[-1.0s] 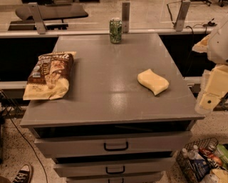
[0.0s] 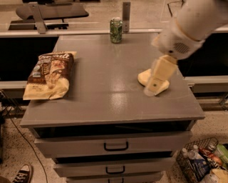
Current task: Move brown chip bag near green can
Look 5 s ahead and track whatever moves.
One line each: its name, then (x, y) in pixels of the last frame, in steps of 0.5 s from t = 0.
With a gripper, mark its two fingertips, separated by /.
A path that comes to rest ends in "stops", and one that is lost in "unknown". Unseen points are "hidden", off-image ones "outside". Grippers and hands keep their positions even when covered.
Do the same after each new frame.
brown chip bag: (50, 76) (50, 76) (50, 76) (50, 76) (50, 76) (50, 76) (53, 74) (57, 71) (61, 69) (79, 60) (96, 50)
robot gripper: (149, 94)/(151, 78) (121, 88)/(122, 75) (113, 88)/(115, 75) (82, 81)/(85, 71) (57, 76)/(61, 68) (45, 80)/(50, 71) (45, 80)/(50, 72) (52, 76)/(55, 70) (59, 73)/(59, 69) (76, 62)/(76, 59) (92, 52)/(92, 49)

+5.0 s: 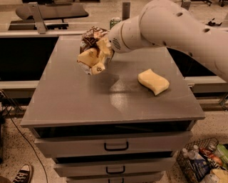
brown chip bag: (96, 50) (102, 50) (118, 49) (131, 45) (137, 41) (138, 39) (136, 39) (134, 40) (134, 40) (132, 41) (132, 41)
robot gripper: (92, 52)/(92, 49) (98, 52)/(98, 49) (114, 51)/(114, 48) (127, 47)/(127, 44) (133, 43)/(133, 40) (135, 41)/(135, 38) (132, 42)/(132, 39) (129, 43)/(129, 39) (128, 44)/(129, 38) (123, 41)/(125, 34) (124, 38)/(125, 32)

